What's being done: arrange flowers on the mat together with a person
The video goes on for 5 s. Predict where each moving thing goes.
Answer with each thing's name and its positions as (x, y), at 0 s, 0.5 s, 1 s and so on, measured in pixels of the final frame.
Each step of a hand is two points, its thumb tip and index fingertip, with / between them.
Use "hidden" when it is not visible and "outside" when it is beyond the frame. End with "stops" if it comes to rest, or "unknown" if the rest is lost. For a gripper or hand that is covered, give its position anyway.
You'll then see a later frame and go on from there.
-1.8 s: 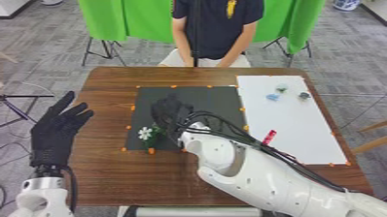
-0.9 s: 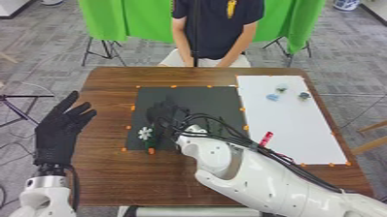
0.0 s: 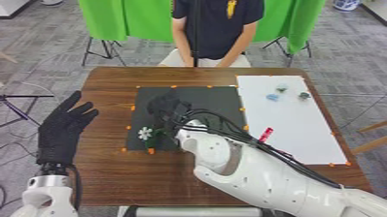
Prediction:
light blue flower: (273, 97) (273, 97) hidden hidden (260, 98) (207, 110) (187, 120) (195, 117) (195, 116) (193, 115) (193, 119)
green sprig with tag: (176, 134) (176, 134) (176, 134) (176, 134) (176, 134) (176, 134) (179, 134) (181, 134) (181, 134) (182, 133) (184, 133)
left robot hand: (79, 92)/(91, 104) (74, 95)/(86, 107) (69, 97)/(84, 109) (67, 98)/(83, 111) (67, 100)/(82, 112) (69, 101)/(84, 113) stops
right robot hand: (157, 118)/(149, 110) (152, 83)/(149, 70) (216, 63)/(199, 53) (261, 72)/(251, 75) (285, 84)/(279, 96) (281, 89)/(274, 102) (280, 89)/(272, 102) (279, 90)/(272, 102) (279, 90)/(271, 103) stops
person's hand, image left: outside outside outside outside (262, 89)/(258, 93) (208, 107)/(204, 111) (186, 115)/(182, 120) (193, 113)/(189, 119) (192, 112)/(185, 121) (190, 112)/(184, 119) (192, 115)/(186, 118)

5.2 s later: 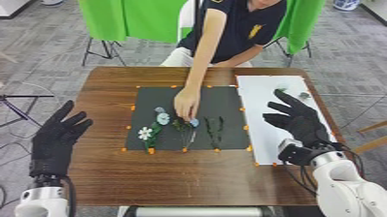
left robot hand: (71, 102)/(85, 114) (71, 102)/(85, 113) (71, 101)/(85, 113) (73, 99)/(86, 111) (74, 95)/(88, 108) (76, 94)/(90, 106) (81, 92)/(94, 105) stops
right robot hand: (276, 91)/(268, 104) (278, 88)/(271, 101) (284, 81)/(279, 94) (307, 100)/(301, 89) (307, 89)/(310, 78) (302, 97)/(298, 95) (302, 103)/(299, 99) (283, 100)/(280, 97) (251, 92)/(246, 89) (222, 91)/(216, 87) (211, 111)/(205, 108)
person's hand, image left: (193, 117)/(187, 120) (203, 98)/(195, 100) outside outside outside outside outside outside outside outside outside

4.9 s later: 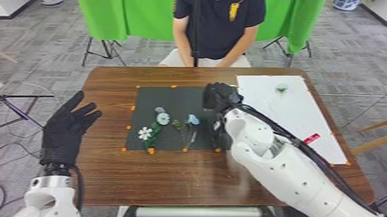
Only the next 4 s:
whitish rose: (282, 89) (282, 89) (282, 89) (282, 89) (282, 89) (266, 102) (235, 128) stops
left robot hand: (82, 92)/(95, 105) (83, 93)/(96, 105) (83, 95)/(96, 107) (83, 97)/(96, 109) (85, 98)/(97, 109) stops
right robot hand: (210, 109)/(204, 106) (213, 120)/(208, 115) (234, 104)/(228, 91) (254, 88)/(247, 67) (269, 90)/(263, 87) (279, 95)/(273, 106) stops
person's hand, image left: outside outside outside outside outside (273, 91)/(269, 97) (263, 76)/(257, 80) (209, 64)/(204, 66) outside

